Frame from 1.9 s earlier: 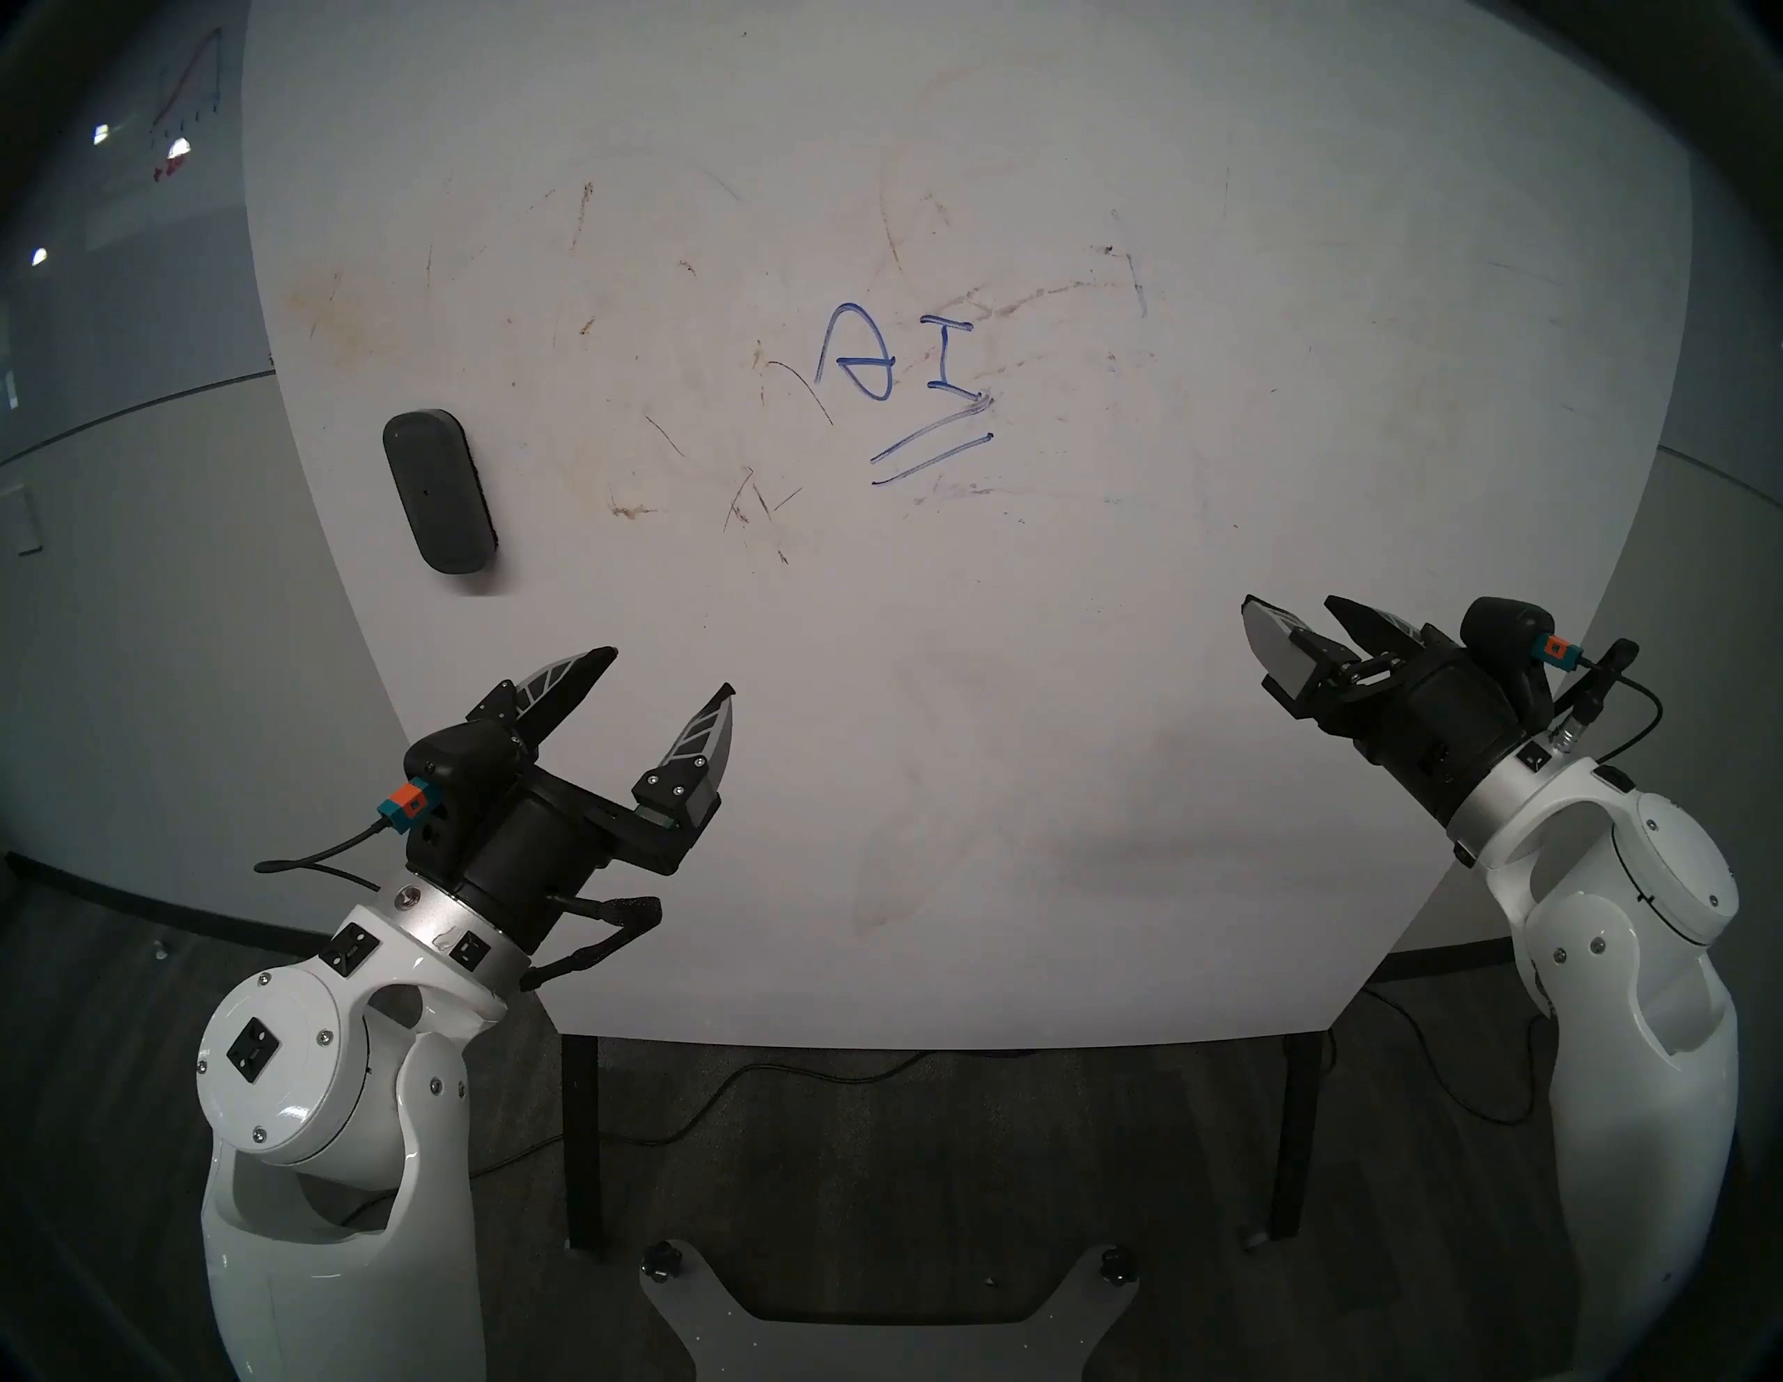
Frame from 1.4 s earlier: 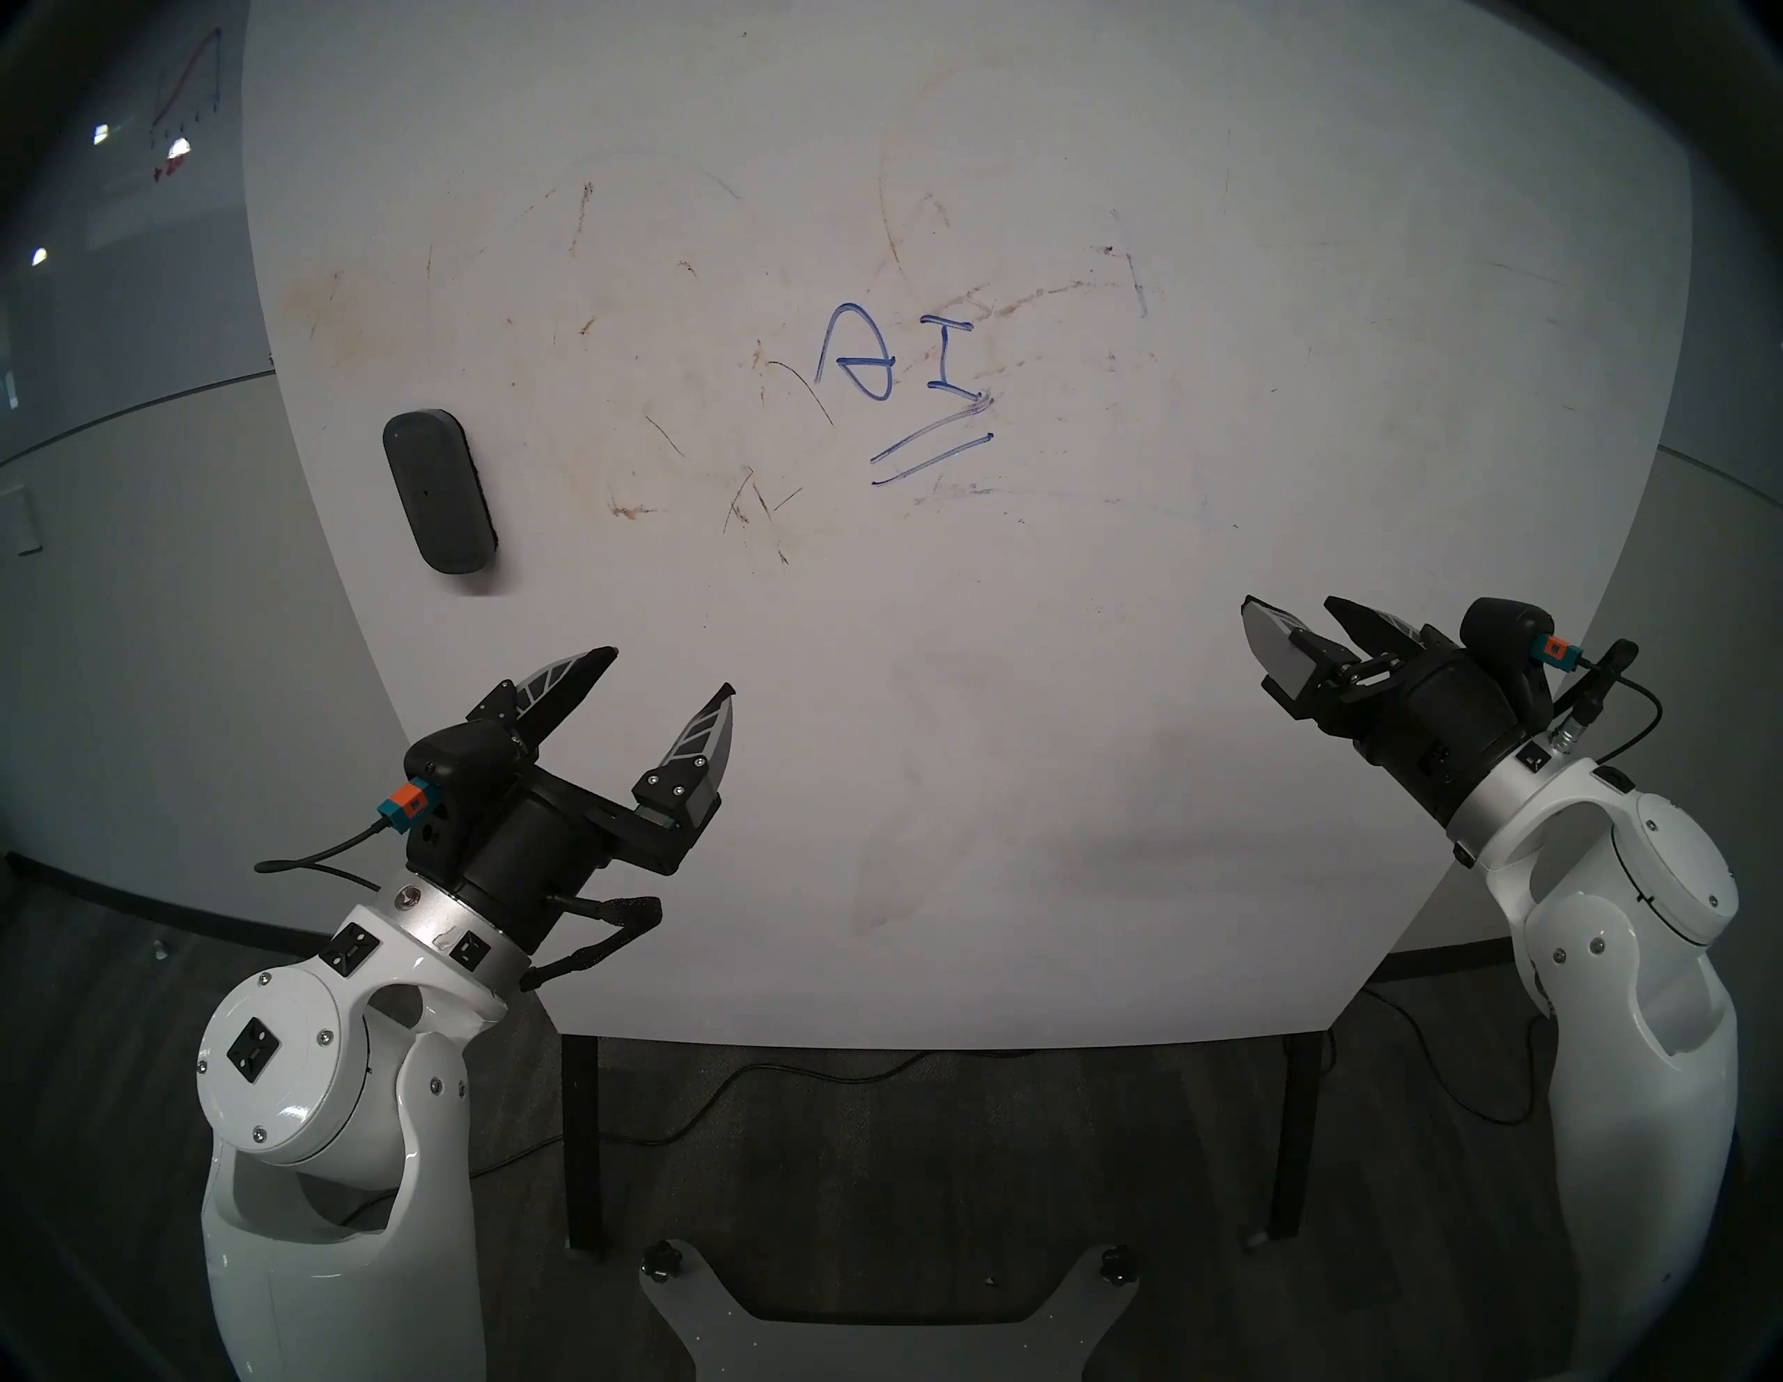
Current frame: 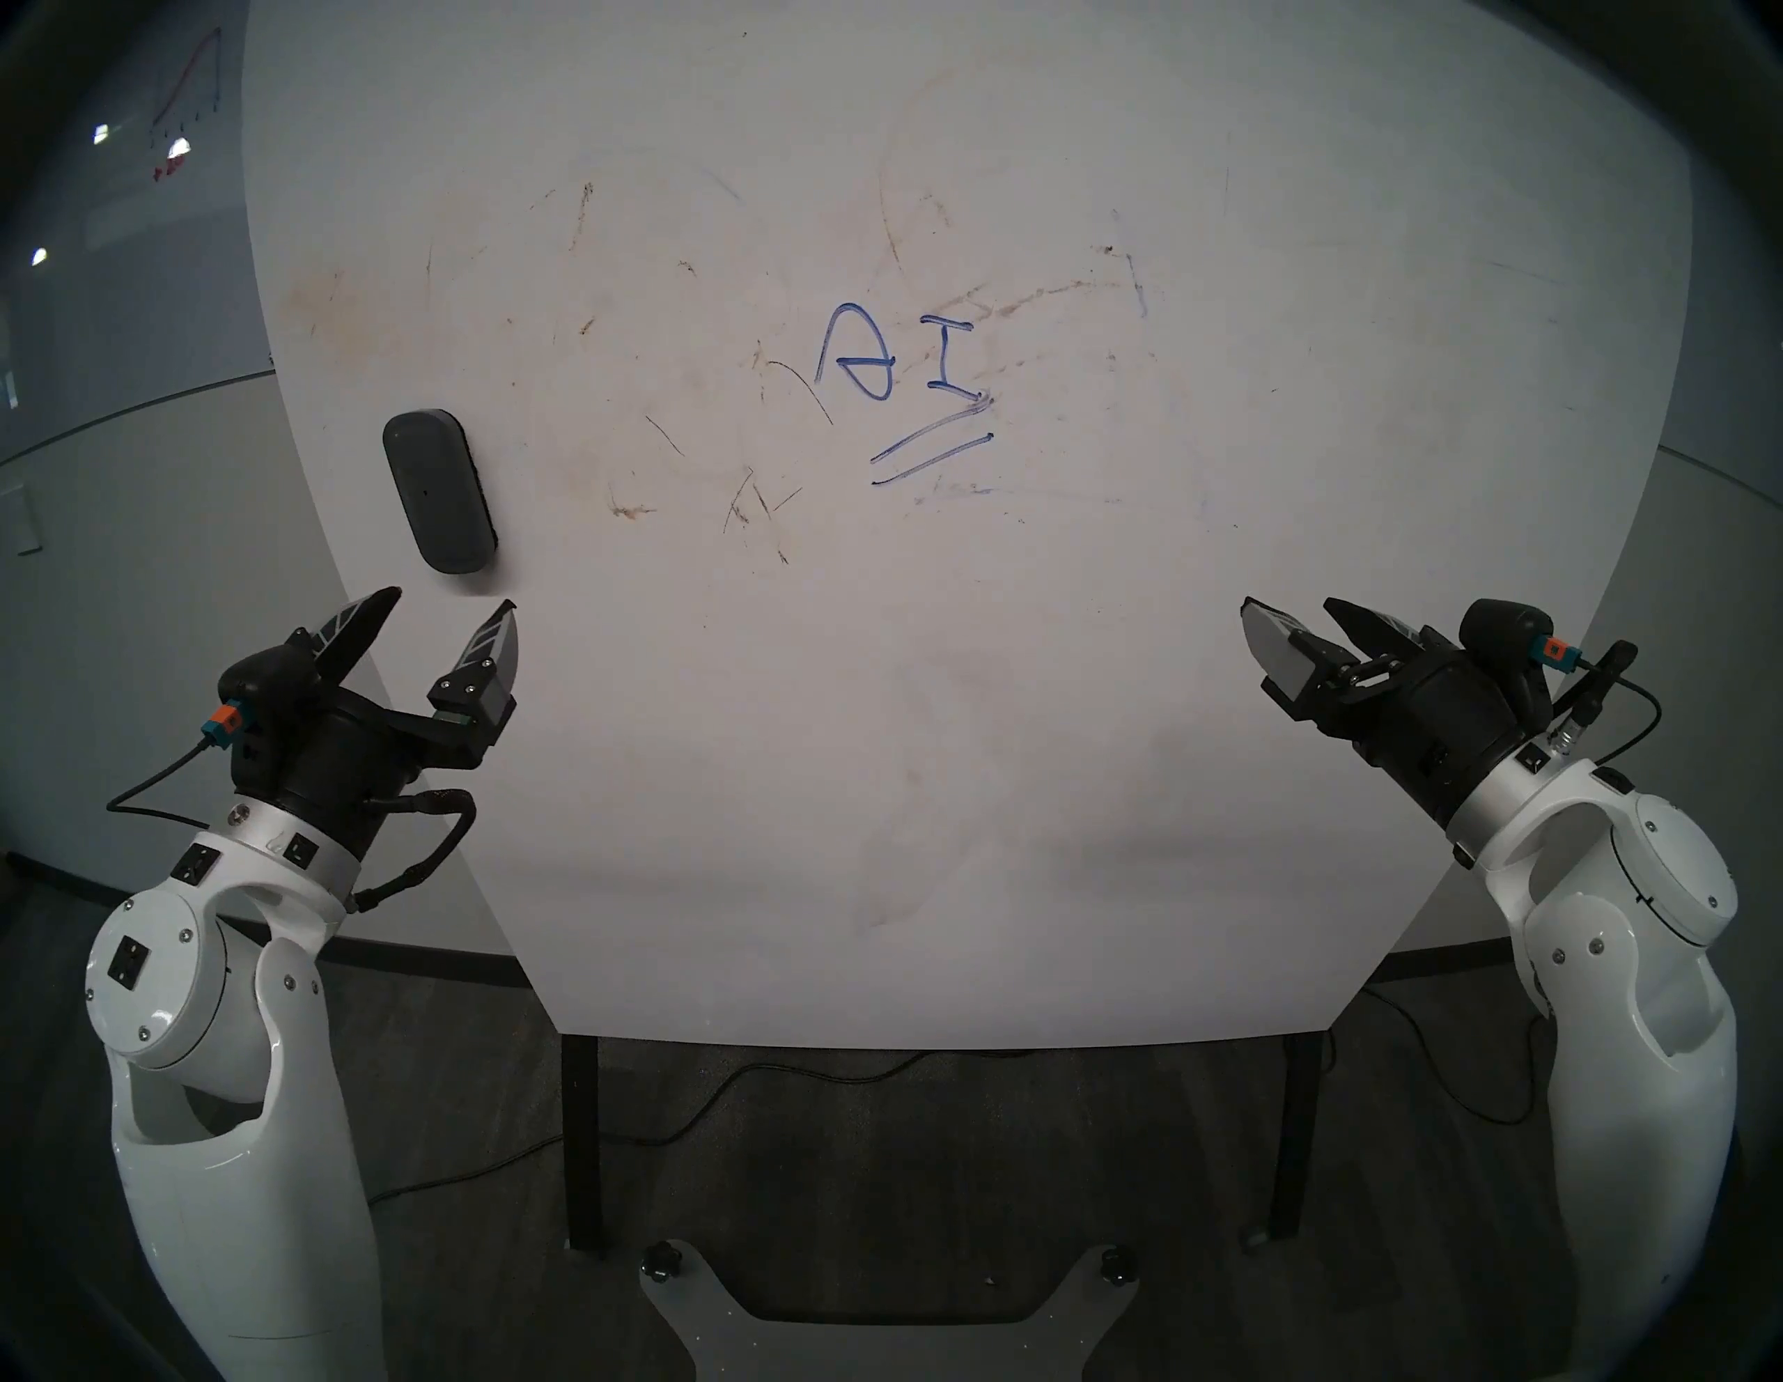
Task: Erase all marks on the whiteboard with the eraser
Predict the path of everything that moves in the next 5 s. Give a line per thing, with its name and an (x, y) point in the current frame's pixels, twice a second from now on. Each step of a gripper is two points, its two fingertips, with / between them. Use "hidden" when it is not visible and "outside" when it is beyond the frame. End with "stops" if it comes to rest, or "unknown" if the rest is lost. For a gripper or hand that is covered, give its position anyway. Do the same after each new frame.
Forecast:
robot's left gripper: (399, 585)/(506, 599) (313, 566)/(414, 566) (280, 527)/(375, 519) (298, 514)/(387, 505) (327, 487)/(415, 483) (341, 475)/(427, 469) (367, 480)/(453, 475) (388, 495)/(471, 488) (403, 488)/(483, 484) (413, 486)/(475, 482) (418, 485)/(466, 481)

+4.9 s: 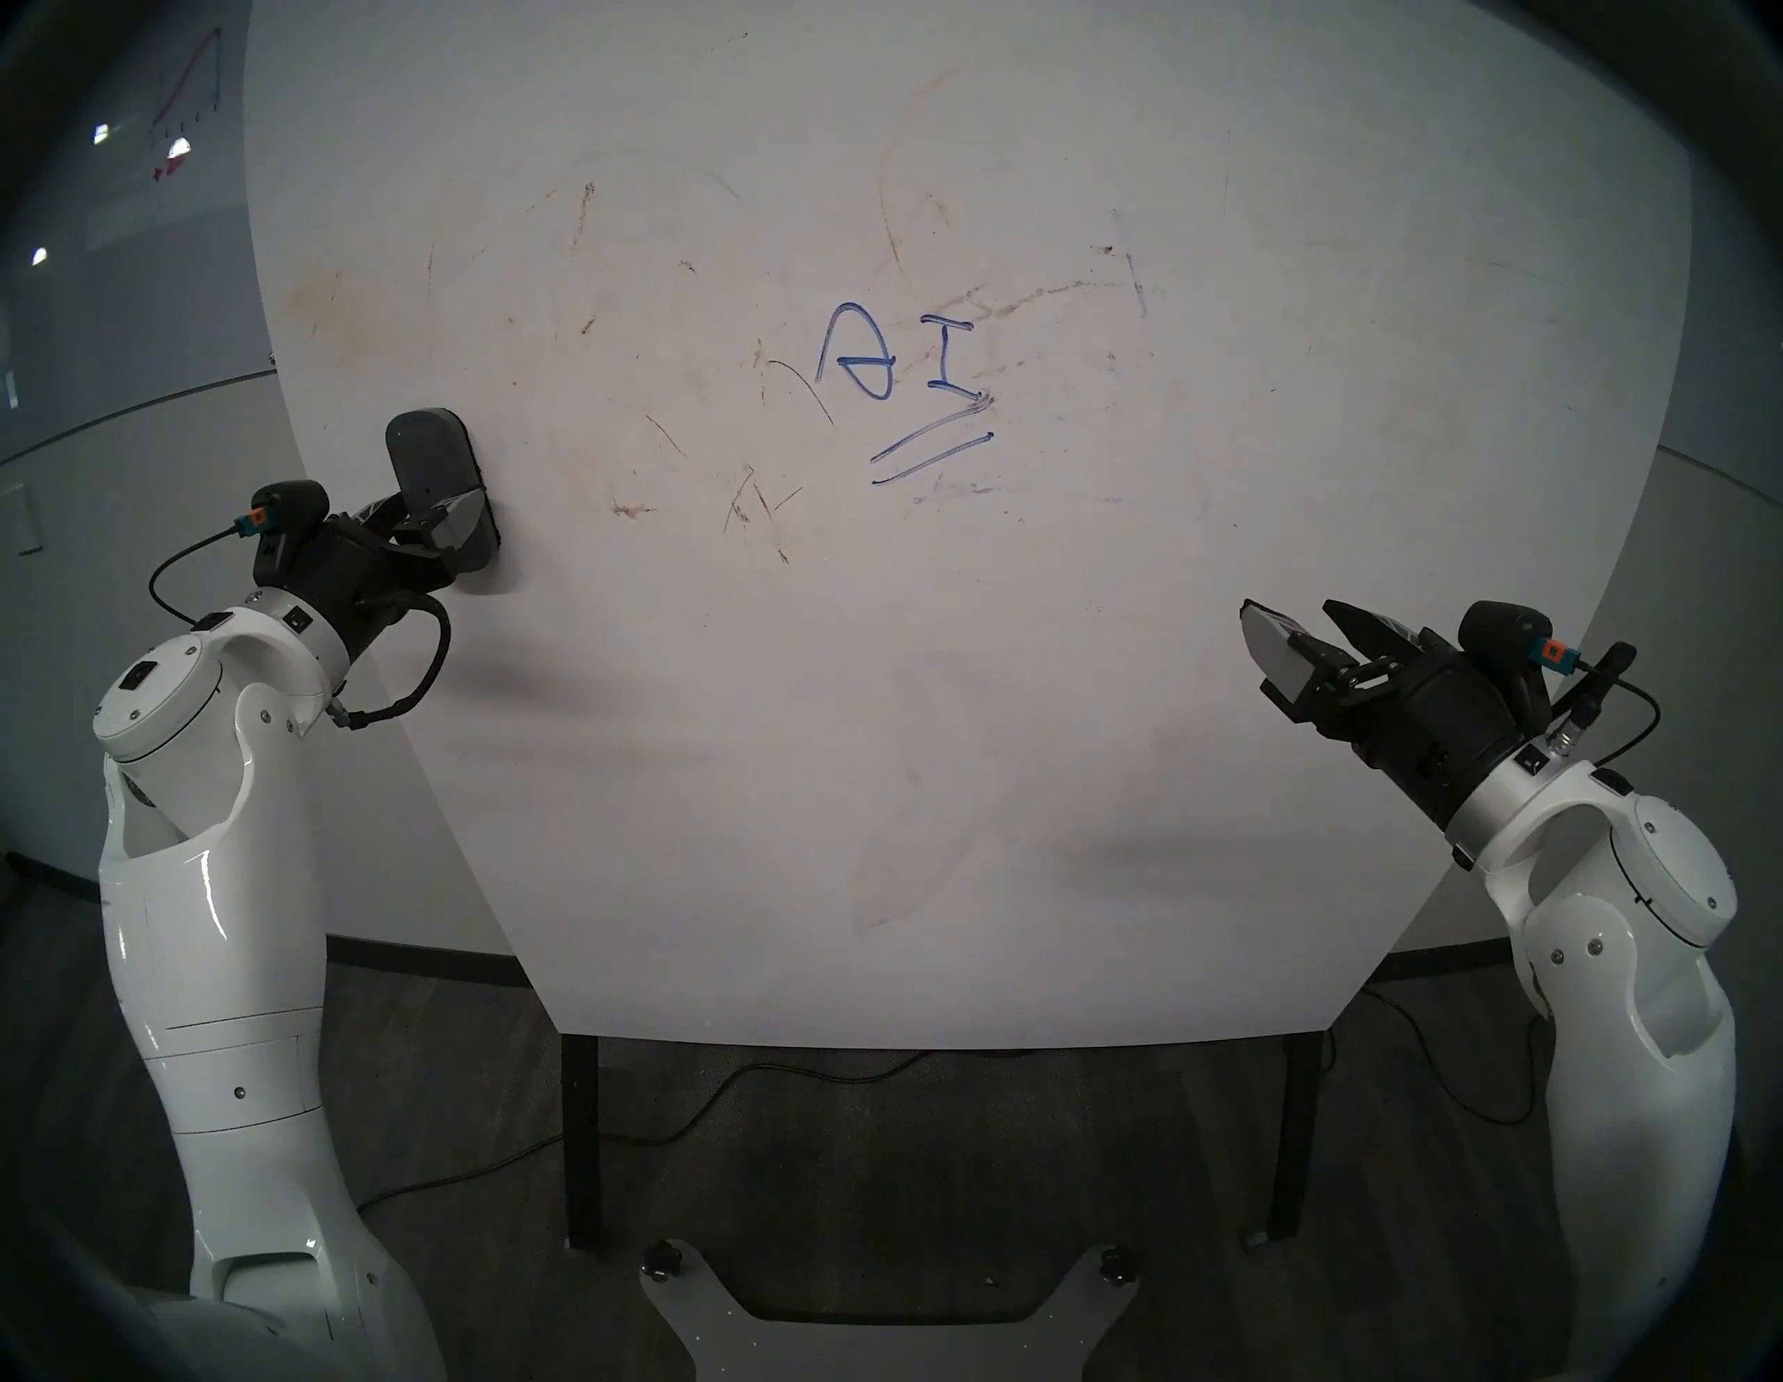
dark gray whiteboard eraser: (443, 490) (496, 469) (550, 449) (637, 416) (733, 373) (771, 334) (806, 315) (855, 334) (902, 425) (910, 451) (904, 456)
robot's left gripper: (418, 485)/(467, 481) (421, 461)/(470, 457) (503, 438)/(553, 438) (630, 414)/(681, 420) (715, 359)/(766, 371) (745, 315)/(797, 333) (772, 299)/(822, 328) (828, 284)/(878, 320) (876, 384)/(918, 428) (886, 443)/(924, 486) (881, 433)/(918, 476)

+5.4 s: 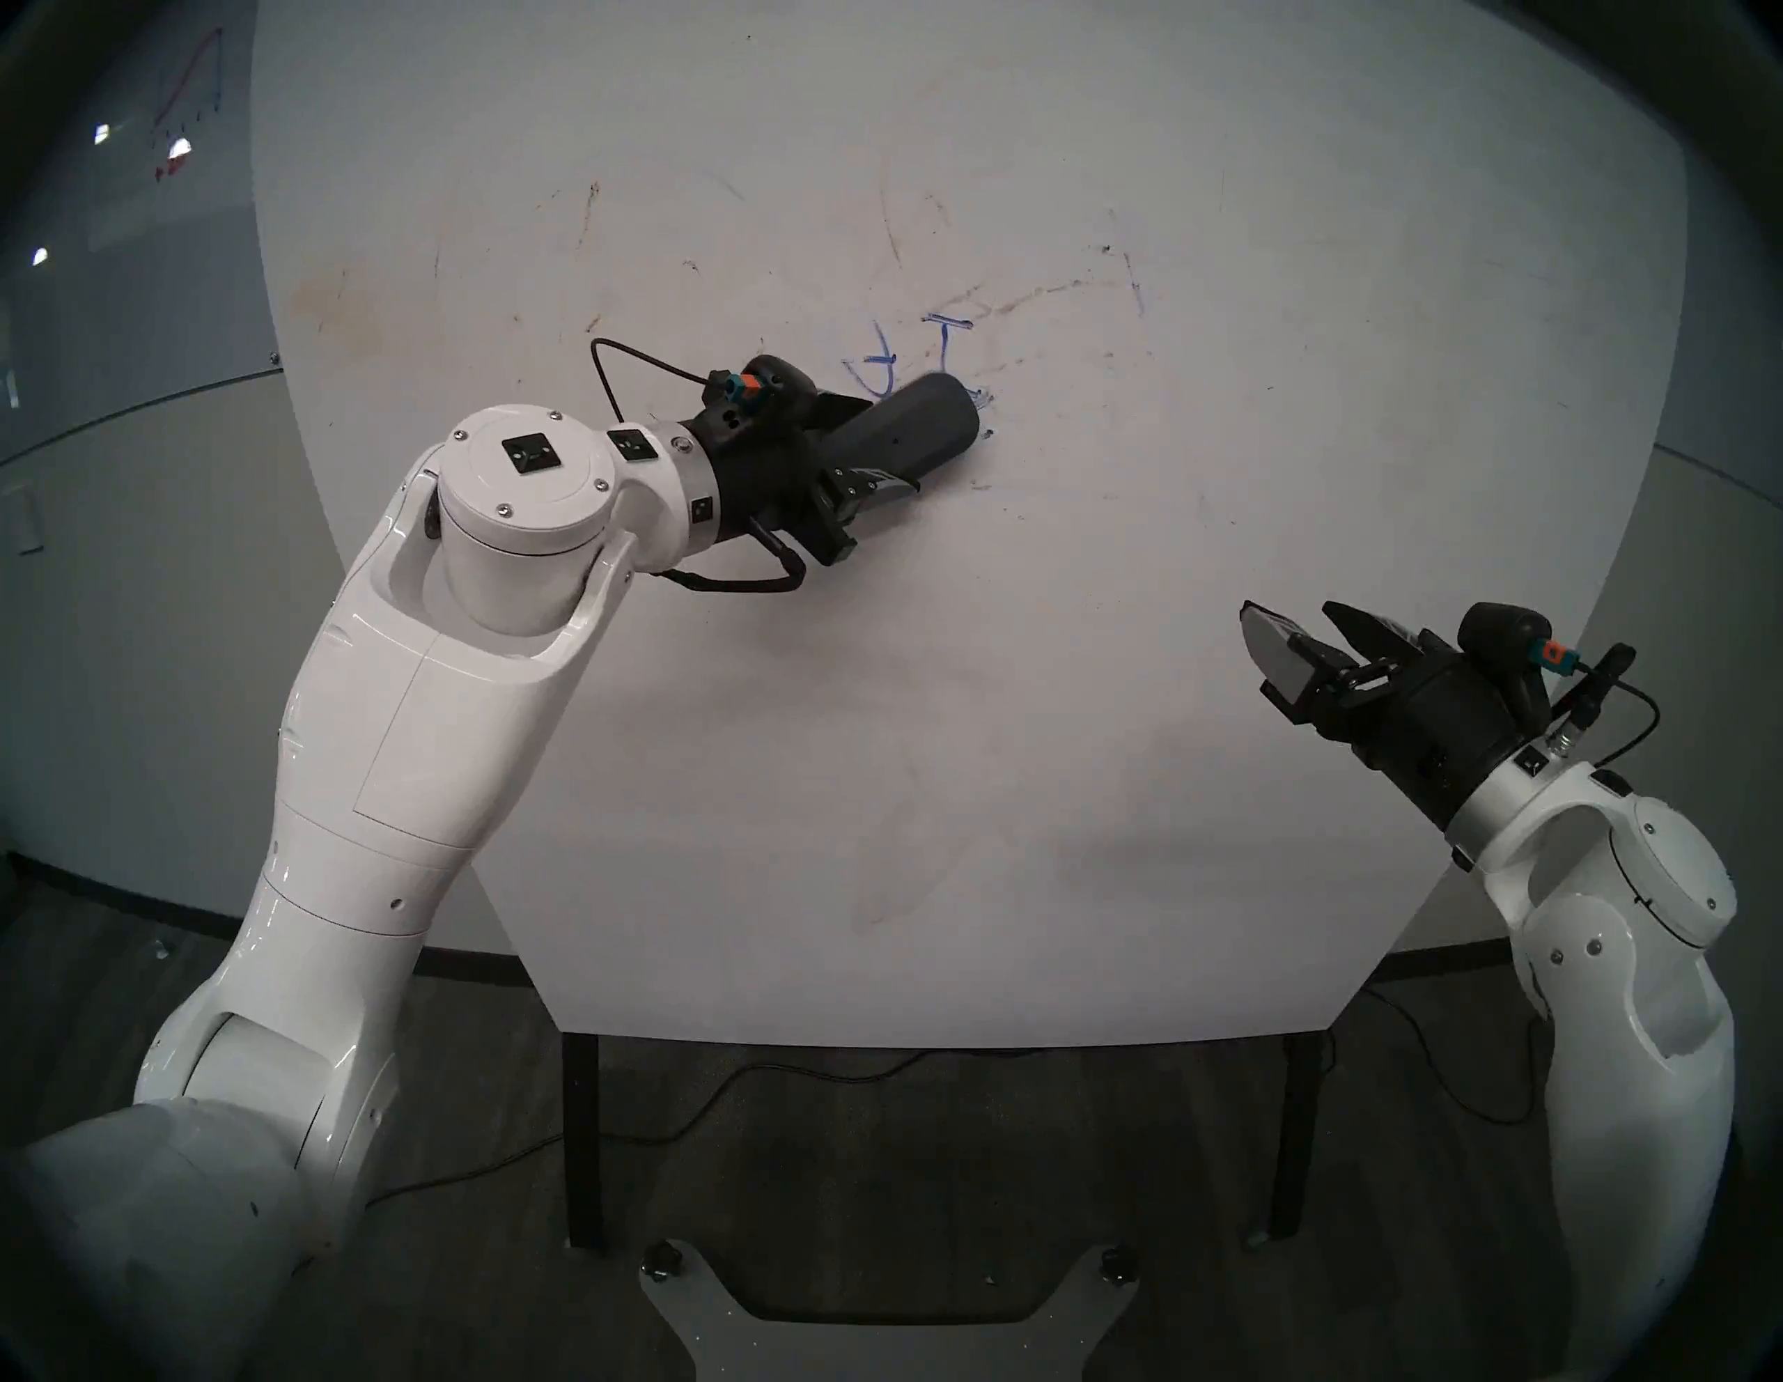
dark gray whiteboard eraser: (889, 443) (855, 359) (826, 291) (831, 301) (864, 397) (884, 456) (900, 501) (907, 476) (895, 359) (912, 317) (937, 298)
robot's left gripper: (865, 409)/(900, 453) (833, 332)/(869, 382) (798, 259)/(836, 309) (804, 273)/(842, 322) (844, 369)/(879, 417) (876, 475)/(909, 519) (878, 485)/(912, 525) (883, 453)/(918, 495) (868, 322)/(904, 362) (875, 231)/(915, 272) (949, 209)/(985, 252)

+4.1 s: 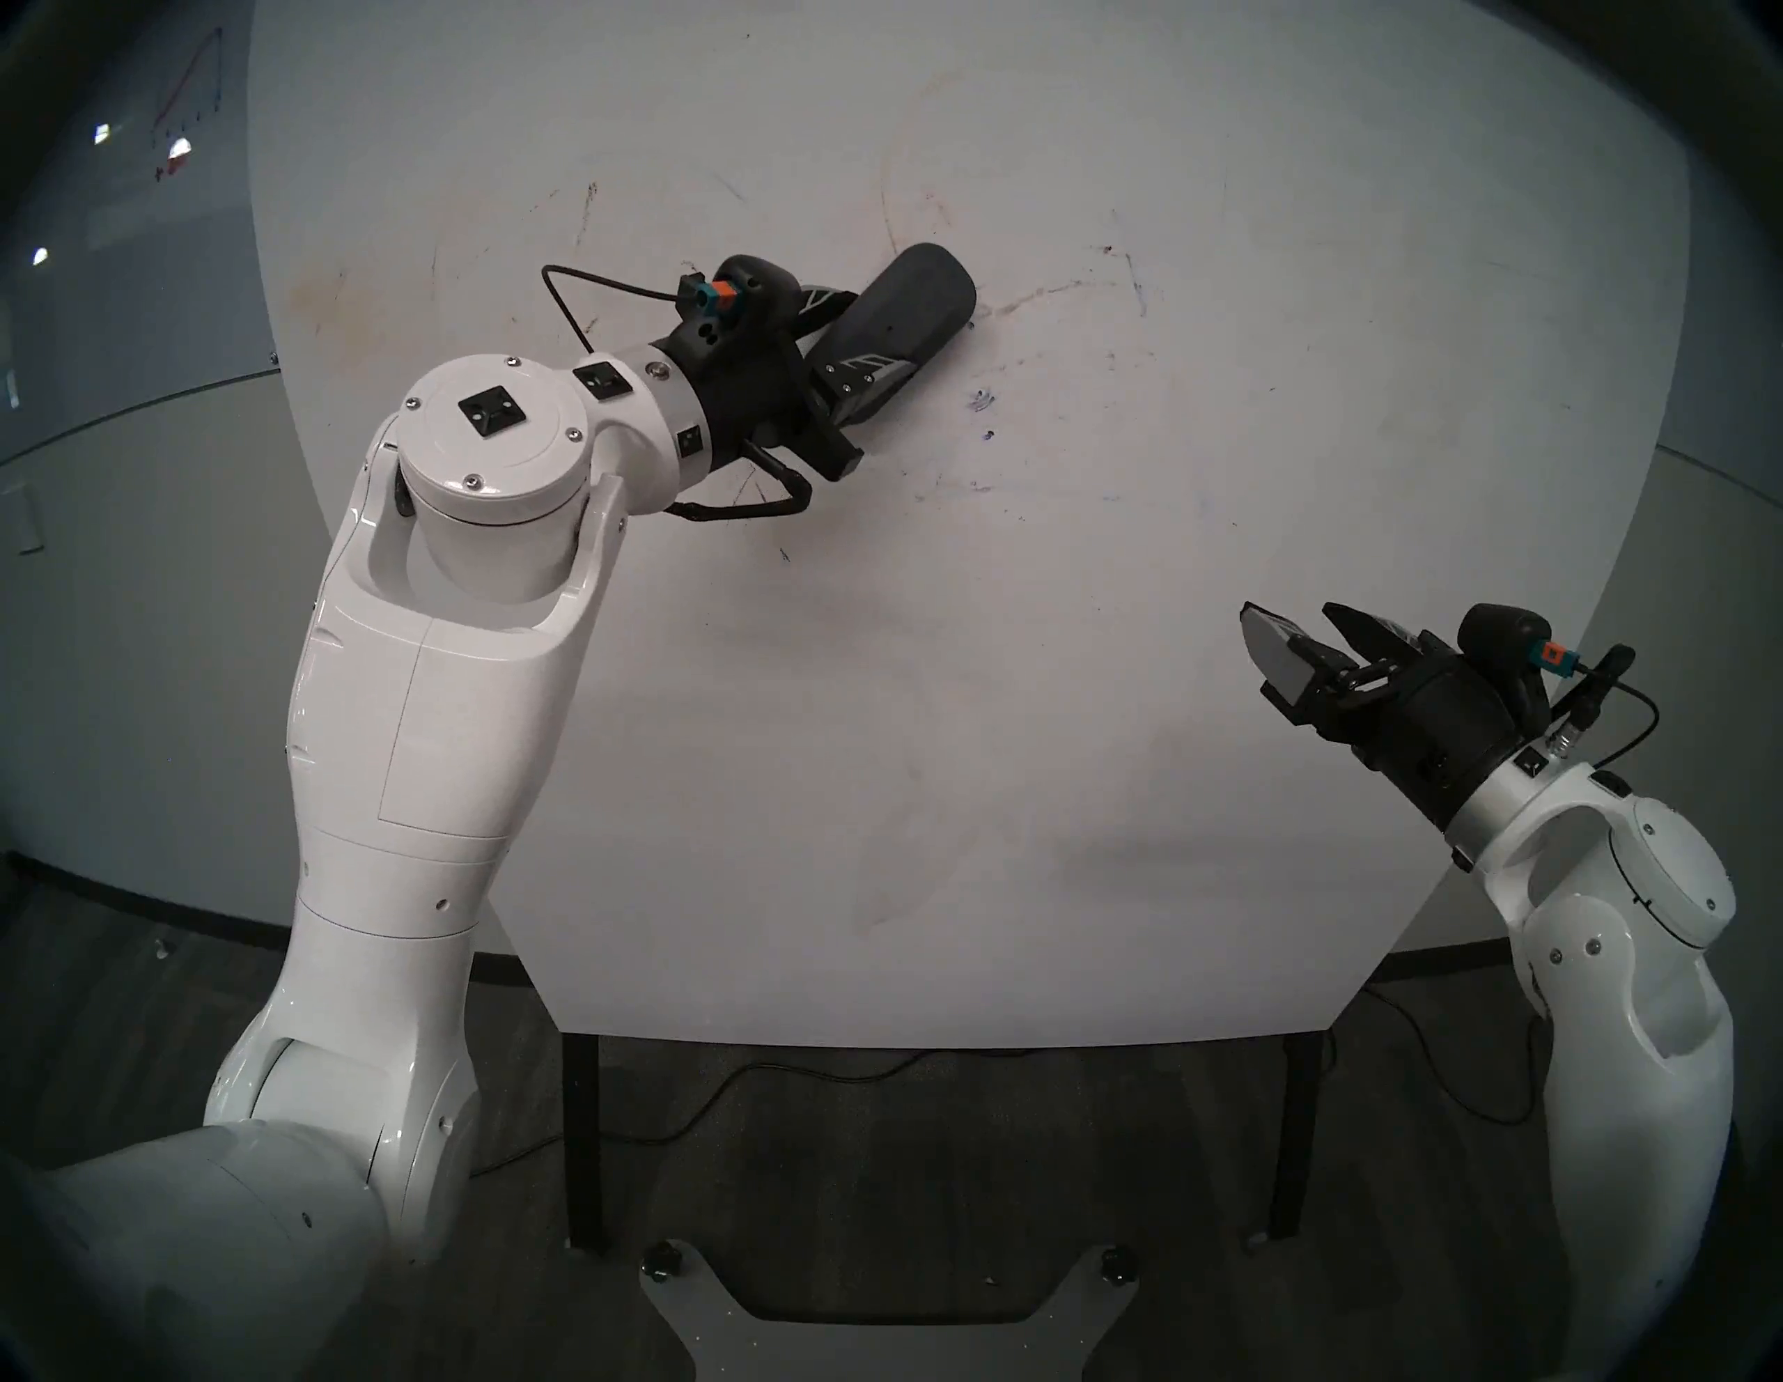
dark gray whiteboard eraser: (891, 332) (917, 313) (942, 294) (967, 276) (961, 418) (956, 529) (953, 543) (967, 538) (956, 457) (945, 377) (887, 338)
robot's left gripper: (864, 297)/(901, 338) (886, 222)/(925, 263) (954, 212)/(989, 256) (939, 253)/(973, 296) (938, 390)/(966, 431) (933, 507)/(957, 542) (928, 518)/(953, 552) (942, 500)/(967, 533) (958, 404)/(980, 431) (913, 291)/(935, 314) (850, 287)/(875, 304)

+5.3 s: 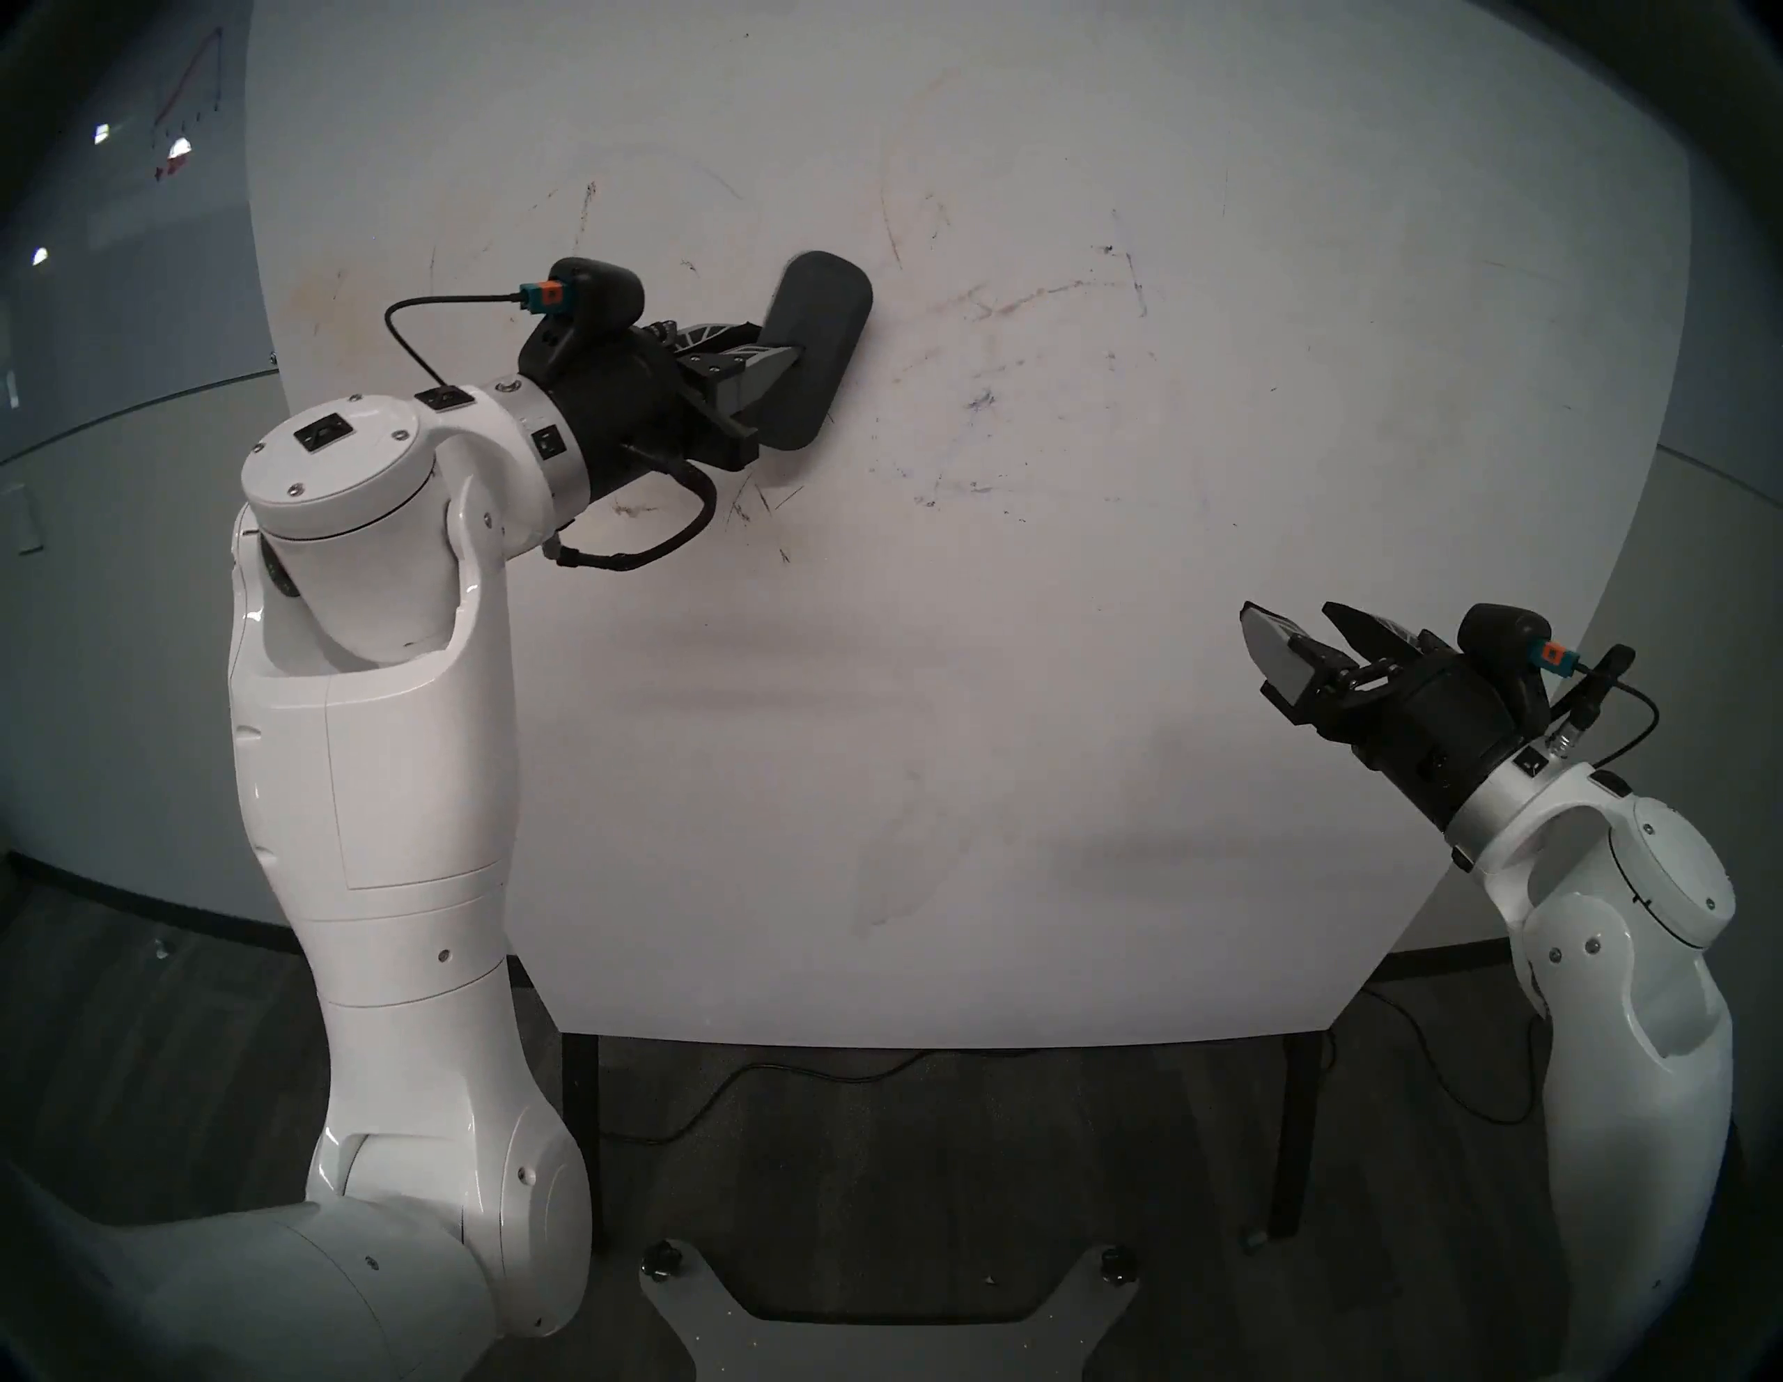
dark gray whiteboard eraser: (808, 351) (750, 370) (692, 390) (658, 401) stops
robot's left gripper: (765, 325)/(787, 336) (633, 379)/(654, 384) (579, 420)/(583, 420) (578, 380)/(581, 381) (609, 337)/(612, 338) (644, 459)/(647, 460) (707, 581)/(710, 583) (751, 644)/(754, 647) (753, 671)/(757, 673) (740, 686)/(781, 706) (713, 679)/(825, 736)

